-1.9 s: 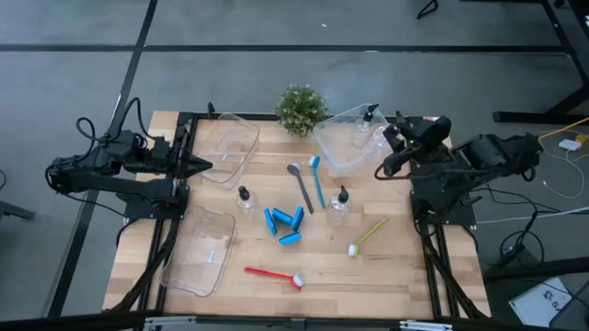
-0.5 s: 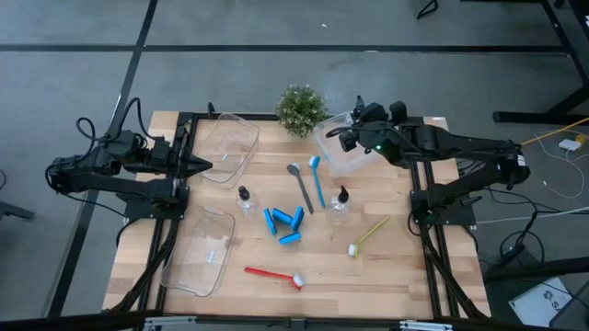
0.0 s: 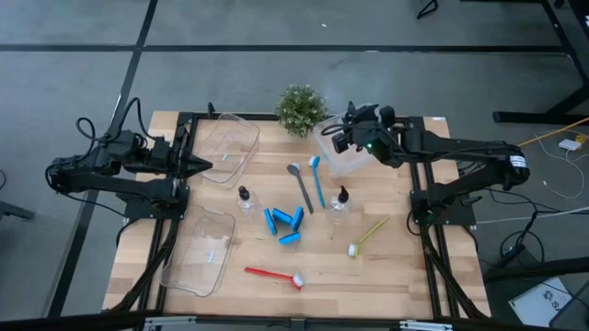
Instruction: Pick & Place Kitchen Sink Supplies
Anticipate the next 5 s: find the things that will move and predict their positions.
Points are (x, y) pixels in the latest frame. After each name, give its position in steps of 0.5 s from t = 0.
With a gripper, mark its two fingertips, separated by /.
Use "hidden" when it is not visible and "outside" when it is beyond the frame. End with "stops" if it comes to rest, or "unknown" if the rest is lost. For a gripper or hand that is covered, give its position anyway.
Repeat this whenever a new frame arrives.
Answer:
clear pump bottle: (351, 122) (348, 129) (348, 131) (348, 134) (348, 136) (348, 138) (348, 139) (341, 141) (337, 144) stops
robot's right gripper: (344, 118)/(352, 113) (344, 123)/(352, 119) (341, 124)/(349, 120) (345, 127)/(353, 123) (346, 122)/(354, 119) (343, 129)/(351, 126) (344, 132)/(353, 128) (338, 138)/(346, 134) (331, 147)/(341, 139) (331, 149)/(342, 139) (341, 157)/(350, 147)

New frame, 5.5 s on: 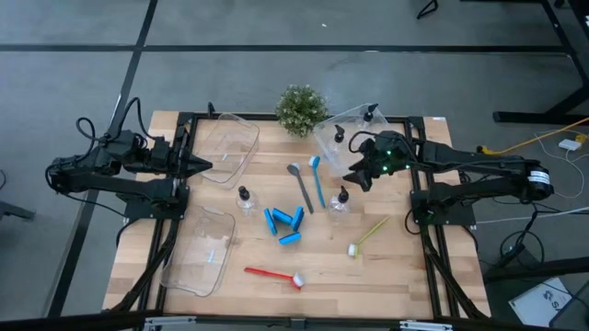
robot's right gripper: (343, 178)/(349, 169) (343, 180)/(348, 171) (347, 177)/(350, 167) (351, 199)/(352, 186) (346, 205)/(350, 191) (342, 235)/(343, 219) (348, 234)/(353, 218) (338, 229)/(345, 213) (337, 236)/(343, 219) (342, 221)/(350, 205) (338, 204)/(348, 190)

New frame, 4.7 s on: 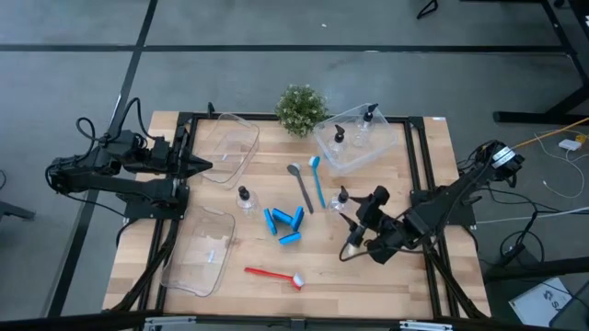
clear pump bottle: (340, 204) (340, 204) (338, 204) (338, 204) (338, 200) (342, 185) (348, 167) (367, 146) (377, 125) (376, 122) (374, 127)
robot's right gripper: (340, 212)/(349, 197) (336, 203)/(346, 190) (335, 198)/(343, 189) (336, 197)/(342, 190) (338, 188)/(344, 182) (346, 170)/(352, 163) (352, 154)/(358, 147) (371, 130)/(379, 124) (378, 113)/(387, 108) (368, 110)/(377, 107) (360, 120)/(368, 116)

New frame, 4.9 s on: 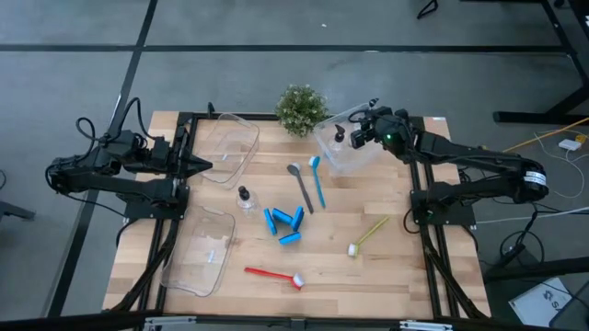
clear pump bottle: (374, 127) (374, 130) (374, 132) (375, 132) (375, 133) (376, 133) (378, 134) (377, 135) (374, 137) stops
robot's right gripper: (361, 118)/(368, 115) (362, 124)/(369, 121) (366, 126)/(373, 122) (368, 127)/(376, 123) (367, 130)/(376, 126) (363, 134)/(373, 129) (370, 134)/(387, 125) (374, 135)/(391, 127) (372, 142)/(388, 133) (372, 149)/(387, 140) (371, 155)/(385, 145)

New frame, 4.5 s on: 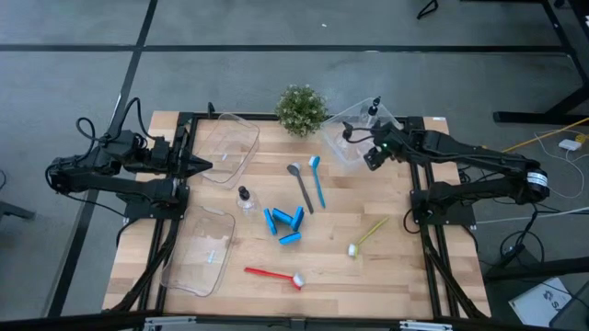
robot's right gripper: (372, 149)/(387, 140) (371, 155)/(385, 145) (356, 158)/(365, 149) (337, 156)/(345, 146) (337, 165)/(345, 155) (345, 156)/(354, 148) (344, 148)/(344, 148) (342, 145)/(342, 145) (346, 139)/(346, 139) (341, 147)/(341, 147) (346, 139)/(346, 139)

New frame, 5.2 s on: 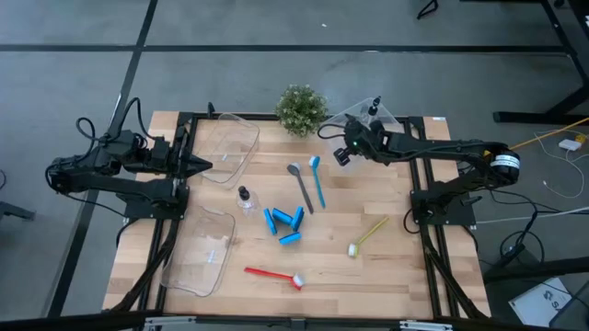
robot's right gripper: (348, 138)/(348, 137) (350, 137)/(350, 137) (348, 139)/(349, 139) (327, 166)/(327, 165) (309, 195)/(309, 194) (300, 209)/(300, 209) (294, 228)/(294, 228) (301, 256)/(301, 255) (308, 264)/(305, 259) (306, 261)/(300, 251) (290, 232)/(290, 221)

